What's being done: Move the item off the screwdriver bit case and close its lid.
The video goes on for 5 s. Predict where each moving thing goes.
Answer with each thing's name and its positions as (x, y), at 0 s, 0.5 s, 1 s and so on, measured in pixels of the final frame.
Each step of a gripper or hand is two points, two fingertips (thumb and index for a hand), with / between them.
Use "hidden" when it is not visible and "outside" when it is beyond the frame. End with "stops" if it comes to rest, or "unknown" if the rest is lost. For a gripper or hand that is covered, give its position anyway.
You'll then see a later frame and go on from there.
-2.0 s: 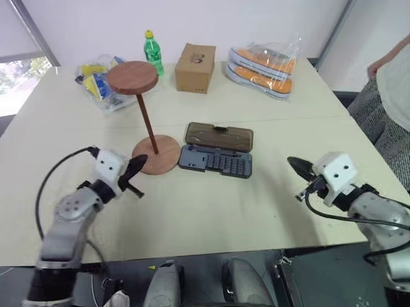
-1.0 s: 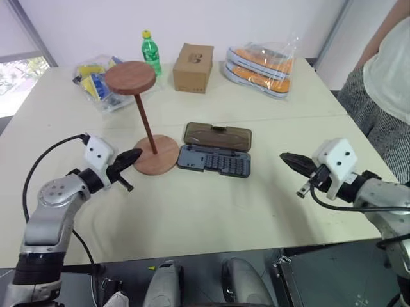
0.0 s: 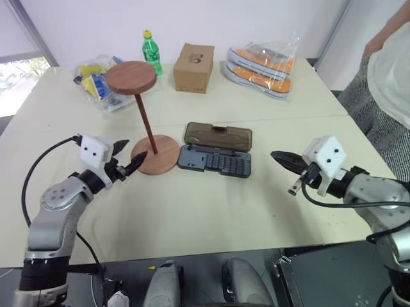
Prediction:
wooden stand with round ends: (143, 114) (143, 114) (143, 114) (140, 111) (76, 102) (38, 106) (30, 107) (28, 109) (32, 109) stops
left gripper: (129, 140)/(147, 152) (137, 122)/(163, 132) (145, 125)/(161, 130) (145, 123)/(152, 125) (85, 114)/(91, 113) (51, 118)/(57, 117) (43, 120)/(48, 119) (37, 123)/(49, 121) (41, 135)/(77, 128) (107, 144)/(141, 146) (154, 146)/(183, 157)
right gripper: (270, 154)/(272, 152) (270, 154)/(271, 152) (270, 155)/(272, 153) (270, 157)/(272, 155) (259, 156)/(260, 154) (255, 158)/(257, 156) (256, 160)/(257, 158) (255, 160)/(257, 158) (256, 157)/(257, 155) (258, 146)/(260, 144) (253, 132)/(254, 130)
human hand: (368, 58)/(363, 61) (371, 64)/(365, 68) (378, 56)/(370, 68) (376, 78)/(370, 81) (368, 97)/(359, 103) (365, 101)/(356, 104) (353, 94)/(341, 97) outside outside outside outside

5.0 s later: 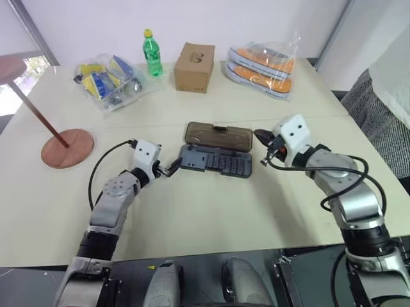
wooden stand with round ends: (33, 109) (31, 110) (30, 110) (29, 111) (29, 111) (28, 111) (24, 114) (20, 116) (27, 113) stops
screwdriver bit case: (216, 150) (216, 150) (216, 150) (216, 150) (215, 150) (211, 153) (202, 167) (193, 181) (192, 171) (190, 169) (183, 173)
left gripper: (154, 146)/(183, 157) (161, 142)/(182, 155) (166, 140)/(184, 155) (167, 139)/(185, 154) (164, 138)/(183, 153) (159, 133)/(179, 148) (155, 127)/(176, 142) (151, 121)/(172, 136) (152, 122)/(173, 137) stops
right gripper: (253, 132)/(254, 130) (246, 133)/(250, 127) (240, 135)/(249, 124) (236, 138)/(247, 124) (234, 134)/(244, 126) (237, 133)/(240, 131) (226, 141)/(229, 139) (216, 149)/(218, 146) (222, 149)/(224, 147) (223, 146)/(225, 144) (214, 146)/(216, 144)

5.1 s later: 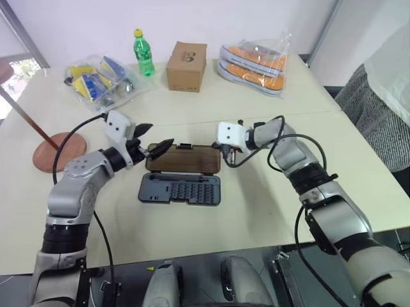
left gripper: (153, 125)/(174, 139) (153, 124)/(175, 139) (155, 123)/(176, 138) (156, 123)/(177, 138) (156, 123)/(177, 138) (155, 146)/(167, 155) (153, 172)/(156, 175) (159, 184)/(160, 186) (163, 187)/(164, 189) stops
right gripper: (211, 146)/(213, 144) (206, 146)/(207, 144) (204, 145)/(206, 143) (207, 147)/(208, 143) (208, 152)/(208, 140) (209, 147)/(211, 132) (208, 143)/(214, 129) (206, 148)/(210, 133) (204, 152)/(207, 137) (202, 152)/(206, 140) (203, 152)/(207, 143)

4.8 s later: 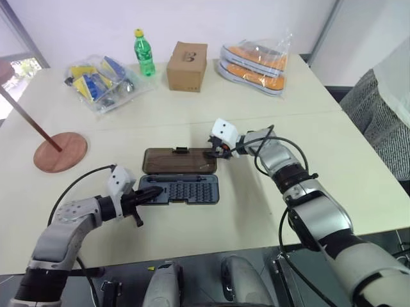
screwdriver bit case: (179, 176) (177, 174) (176, 172) (172, 168) (171, 168) (170, 168) (170, 168) (170, 168) (171, 168) (174, 168) (176, 171)
left gripper: (162, 188)/(163, 190) (162, 186)/(163, 188) (161, 184)/(163, 185) (160, 179)/(162, 181) (163, 177)/(164, 179) (154, 125)/(155, 127) (131, 129)/(132, 131) (134, 145)/(135, 148) (136, 147)/(138, 150) (138, 146)/(139, 149) (140, 151)/(141, 153)
right gripper: (203, 153)/(208, 141) (204, 151)/(206, 147) (203, 145)/(205, 143) (196, 141)/(196, 139) (195, 141)/(195, 139) (195, 142)/(195, 140) (195, 141)/(195, 140) (195, 141)/(195, 139) (197, 155)/(198, 134) (227, 163)/(230, 133) (245, 164)/(252, 134)
human hand: outside outside (368, 54)/(359, 54) (376, 63)/(370, 66) (372, 68)/(367, 72) (373, 77)/(365, 78) (383, 84)/(371, 84) (372, 86)/(358, 88) (346, 72)/(336, 74) (338, 67)/(329, 68) (350, 76)/(341, 76)

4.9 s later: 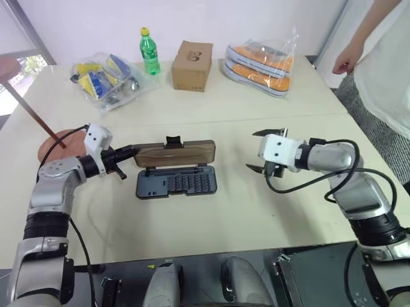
screwdriver bit case: (176, 169) (176, 181) (176, 181) (176, 181) (176, 181) (176, 181) (175, 181) stops
left gripper: (140, 147)/(141, 150) (140, 165)/(141, 167) (148, 162)/(148, 164) (158, 159)/(158, 161) (166, 156)/(167, 158) (176, 155)/(177, 157) (179, 157)/(179, 159) (182, 159)/(182, 161) stops
right gripper: (245, 164)/(252, 134) (243, 162)/(251, 133) (217, 162)/(229, 138) (192, 161)/(201, 148) (182, 182)/(185, 175) (174, 199)/(174, 196) (172, 198)/(172, 196) (169, 198)/(169, 195) (167, 197)/(168, 194) stops
human hand: (348, 73)/(338, 73) (357, 90)/(352, 88) outside outside outside outside outside outside outside outside outside

